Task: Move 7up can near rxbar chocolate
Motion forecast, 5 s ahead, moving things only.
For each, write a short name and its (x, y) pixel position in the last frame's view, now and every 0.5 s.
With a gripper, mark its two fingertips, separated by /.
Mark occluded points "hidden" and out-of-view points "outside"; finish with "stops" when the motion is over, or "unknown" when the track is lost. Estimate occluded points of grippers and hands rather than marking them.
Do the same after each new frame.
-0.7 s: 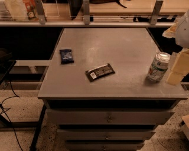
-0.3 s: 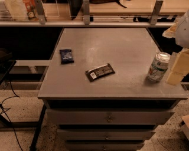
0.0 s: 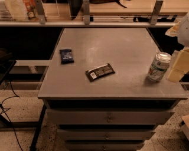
7up soda can: (159, 67) (159, 67) (159, 67) (159, 67) (159, 67) (160, 66) (161, 65) (160, 65) (157, 63) (151, 58) (143, 55)
robot gripper: (171, 81)/(166, 34) (163, 77)/(164, 35) (159, 76)/(162, 38) (157, 76)/(162, 40) (155, 77)/(162, 43) (156, 73)/(161, 49) (158, 70)/(160, 55) (157, 70)/(159, 56) (153, 68)/(155, 53) (147, 63)/(150, 48) (139, 60)/(142, 45)

